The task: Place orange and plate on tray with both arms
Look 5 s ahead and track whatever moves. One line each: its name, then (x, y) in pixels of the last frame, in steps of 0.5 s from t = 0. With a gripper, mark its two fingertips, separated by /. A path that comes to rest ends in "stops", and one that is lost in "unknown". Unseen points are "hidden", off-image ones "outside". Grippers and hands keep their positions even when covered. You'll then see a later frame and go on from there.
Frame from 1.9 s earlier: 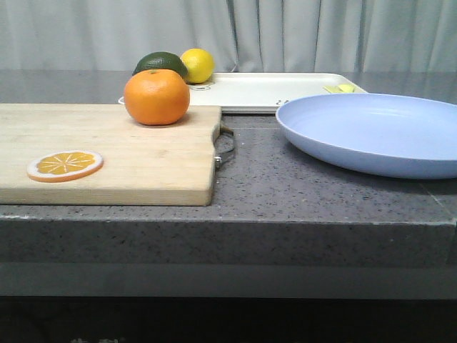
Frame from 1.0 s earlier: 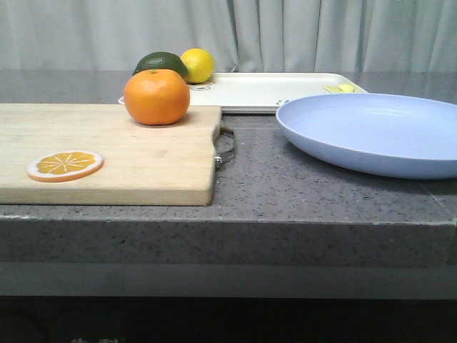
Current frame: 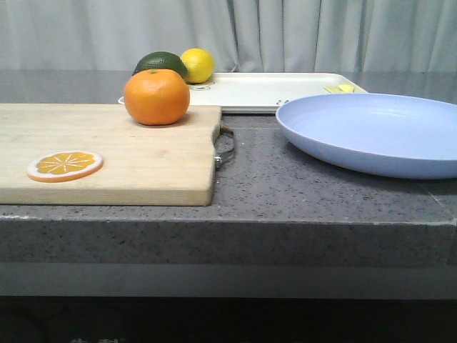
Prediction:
whole orange: (156, 97) (156, 97) (156, 97) (156, 97) (156, 97) (157, 97) (157, 97) (158, 98) (162, 98) (231, 92) (338, 82)
robot's left gripper: outside outside outside outside (123, 26)/(163, 36) (157, 74)/(192, 87) (159, 79)/(191, 91) (153, 88)/(190, 103) (157, 100)/(195, 114) (196, 67)/(234, 77) (333, 81)/(378, 95)

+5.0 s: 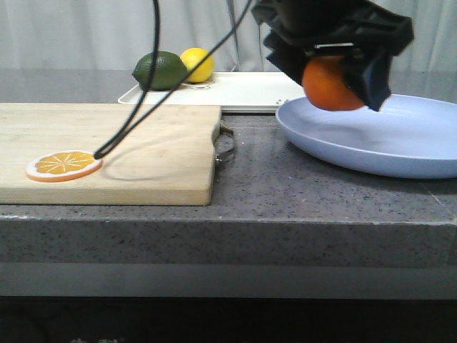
whole orange: (337, 81) (372, 110) (380, 116) (381, 116) (381, 116) (381, 116) (381, 116) (378, 118) (374, 115) (334, 79) (286, 35)
light blue plate: (386, 134) (386, 134) (386, 134) (386, 134) (386, 134) (386, 134) (386, 134) (383, 133) (379, 130) (341, 94) (294, 50)
robot's left gripper: (330, 79)/(376, 93) (367, 108)/(421, 128) outside outside outside outside outside outside outside outside outside
robot's right gripper: outside outside outside outside outside outside outside outside outside (456, 77)/outside (384, 34)/(387, 37)

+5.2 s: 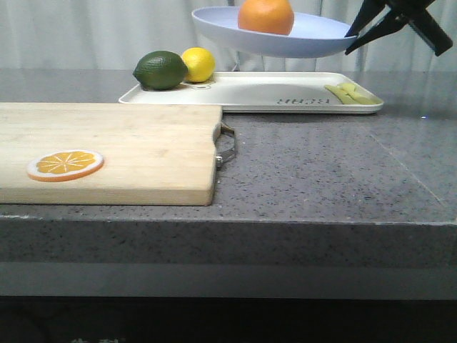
whole orange: (266, 17) (258, 55) (252, 69) (250, 72) stops
light blue plate: (274, 32) (266, 66) (264, 79) (264, 83) stops
robot's right gripper: (358, 41)/(361, 44) (336, 74)/(339, 76) (335, 72)/(339, 75) (331, 68)/(350, 82) (373, 21)/(399, 31) outside outside outside outside outside outside

